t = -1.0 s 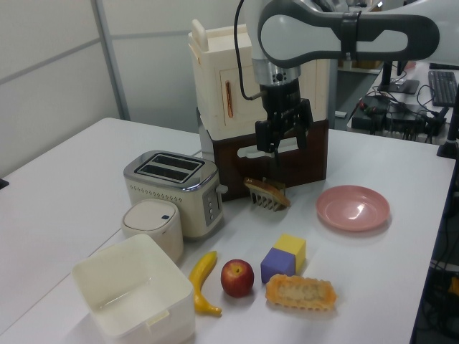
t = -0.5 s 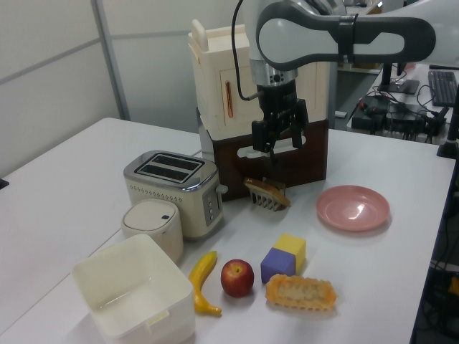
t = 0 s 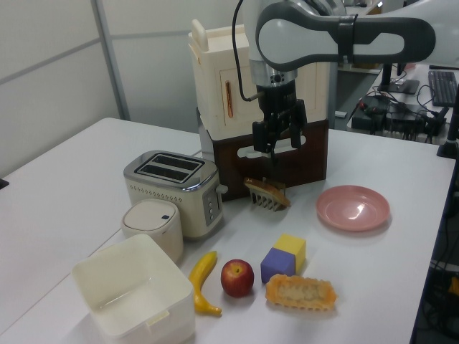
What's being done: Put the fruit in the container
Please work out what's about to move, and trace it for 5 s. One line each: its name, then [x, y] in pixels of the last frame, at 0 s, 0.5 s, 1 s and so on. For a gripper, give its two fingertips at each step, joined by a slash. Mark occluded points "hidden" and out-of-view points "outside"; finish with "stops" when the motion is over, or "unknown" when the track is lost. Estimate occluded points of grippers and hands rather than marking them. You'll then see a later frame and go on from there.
red apple: [237, 278] [237, 278] [237, 278] [237, 278] [237, 278] [237, 278] [237, 278] [237, 278] [237, 274] [235, 258] [215, 225]
gripper: [296, 149]/[272, 166] [295, 146]/[273, 164] [281, 144]/[257, 160] [279, 152]/[255, 168] [274, 161]/[253, 179] [264, 196]/[247, 217] [250, 217]/[235, 241] [247, 244]/[234, 269] [240, 266]/[229, 292] [239, 250]/[228, 274] [221, 212]/[204, 233]

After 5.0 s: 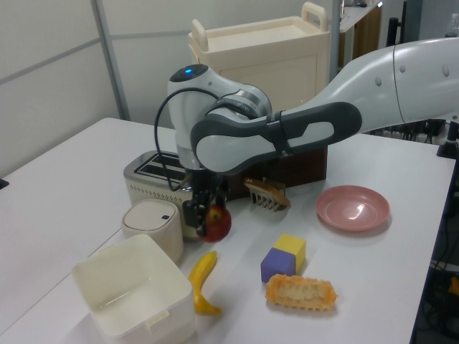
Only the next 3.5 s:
red apple: [214, 223] [173, 240] [158, 297] [156, 316] [141, 323] [119, 318] [122, 310] [122, 310]
white plastic container: [135, 294] [135, 294] [135, 294] [139, 301] [142, 304] stops
gripper: [220, 213]/[202, 234] [183, 230]/[154, 248] [170, 285]/[139, 306] [169, 296]/[138, 318] [171, 318]/outside [168, 300]/[129, 323] [203, 209]/[168, 230] [263, 167]/[239, 191]

